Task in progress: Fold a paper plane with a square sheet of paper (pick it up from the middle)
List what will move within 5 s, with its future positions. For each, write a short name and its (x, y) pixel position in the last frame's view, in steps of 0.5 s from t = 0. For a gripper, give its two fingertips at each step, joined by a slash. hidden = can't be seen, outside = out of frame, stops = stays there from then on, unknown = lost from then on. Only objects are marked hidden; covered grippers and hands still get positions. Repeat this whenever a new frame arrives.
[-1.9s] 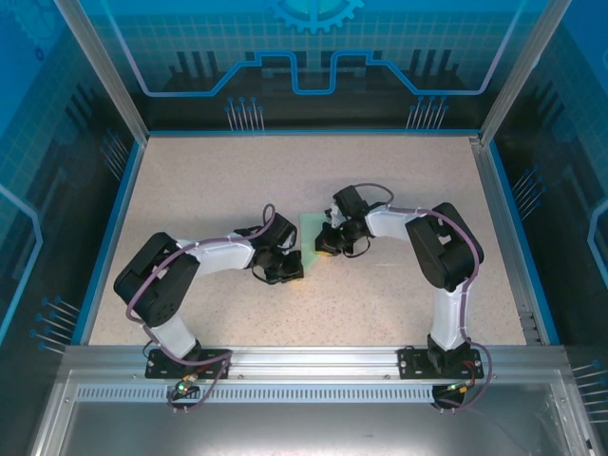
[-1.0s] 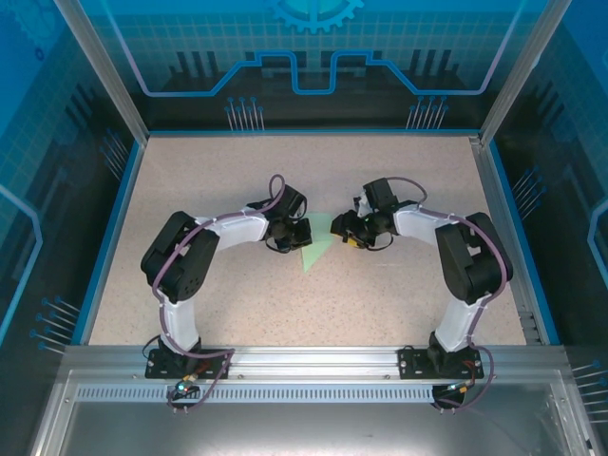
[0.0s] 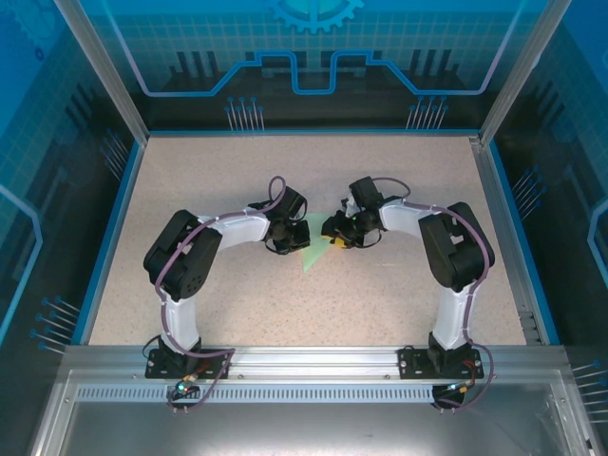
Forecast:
light green folded paper: (316, 237) (316, 237) (326, 225) (329, 224) (326, 237) stops
robot's left gripper: (304, 245)/(304, 245) (304, 245)/(304, 245) (289, 238)/(304, 233) (266, 237)/(291, 228) (292, 245)/(314, 250) (308, 246)/(319, 253) (312, 247)/(319, 252) (313, 249)/(317, 251) (316, 252)/(317, 253) (316, 253)/(318, 254) (318, 250)/(323, 252)
robot's right gripper: (322, 237)/(331, 242) (321, 240)/(324, 242) (329, 237)/(329, 237) (332, 225)/(332, 225) (327, 236)/(327, 236) (329, 239)/(329, 239) (327, 239)/(327, 239) (326, 241)/(326, 241) (323, 223)/(337, 237) (321, 231)/(333, 241) (319, 234)/(329, 242)

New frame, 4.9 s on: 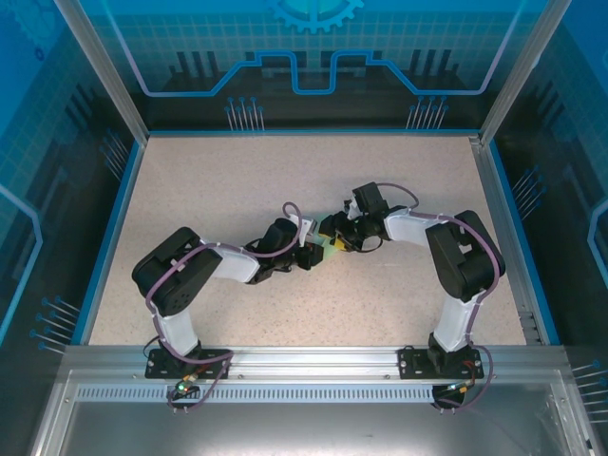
light green folded paper: (327, 239) (330, 242) (337, 248) stops
robot's left gripper: (318, 250)/(323, 251) (319, 252)/(320, 253) (319, 254)/(320, 254) (319, 255)/(320, 256) (317, 257)/(322, 263) (322, 254)/(325, 257) (324, 256)/(325, 256) stops
robot's right gripper: (319, 234)/(330, 243) (324, 228)/(333, 236) (327, 232)/(337, 242) (332, 240)/(335, 243) (333, 243)/(334, 245) (332, 243)/(334, 244) (328, 235)/(342, 251) (334, 241)/(347, 251) (333, 242)/(345, 250) stops

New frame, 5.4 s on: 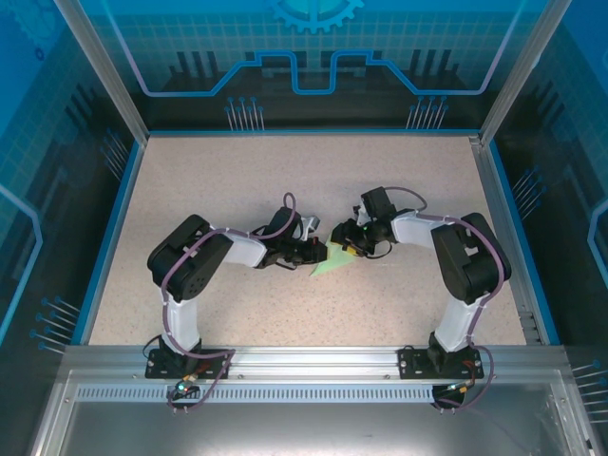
robot's left gripper: (327, 256)/(328, 256) (326, 256)/(331, 255) (314, 249)/(321, 248) (326, 252)/(329, 252) (324, 257)/(325, 256) (324, 257)/(325, 257) (325, 254)/(326, 254) stops

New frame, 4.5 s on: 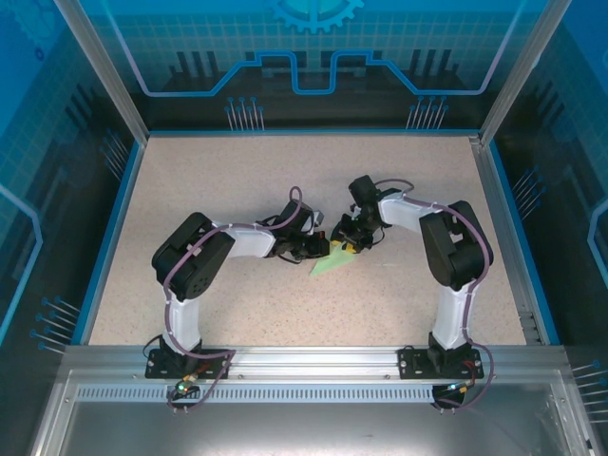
robot's right gripper: (335, 245)/(344, 250) (340, 240)/(342, 241) (335, 244)/(335, 244) (334, 250)/(334, 250) (335, 249)/(335, 249) (342, 245)/(342, 245) (336, 245)/(336, 245) (353, 232)/(353, 232) (364, 211)/(364, 211) (340, 238)/(340, 238) (361, 227)/(361, 227)

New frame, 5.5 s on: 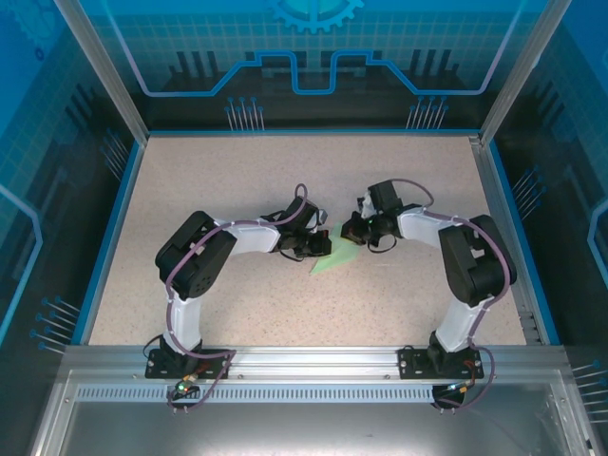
robot's left gripper: (328, 252)/(328, 252) (328, 252)/(328, 252) (328, 250)/(333, 250) (327, 256)/(330, 256) (323, 260)/(326, 259) (319, 263)/(322, 262) (320, 264)/(323, 264) (317, 269)/(320, 268) (315, 269)/(317, 269) (312, 272)/(313, 272) (304, 276)/(305, 276)

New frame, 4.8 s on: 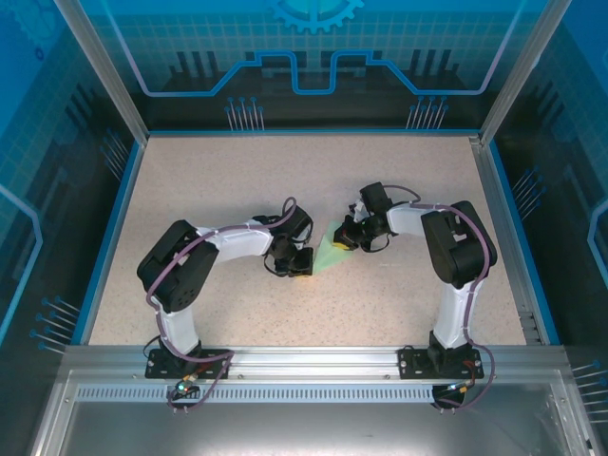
robot's left gripper: (306, 276)/(307, 275) (317, 258)/(317, 258) (317, 266)/(317, 266) (314, 270)/(314, 270) (314, 270)/(314, 270) (314, 270)/(314, 270) (315, 265)/(315, 265) (314, 269)/(314, 269) stops
robot's right gripper: (334, 245)/(334, 245) (334, 245)/(334, 245) (334, 245)/(334, 245) (334, 244)/(334, 244) (324, 255)/(324, 255) (321, 261)/(321, 261) (320, 261)/(320, 261) (319, 260)/(319, 260) (321, 259)/(321, 259) (341, 238)/(341, 238) (359, 218)/(359, 218)

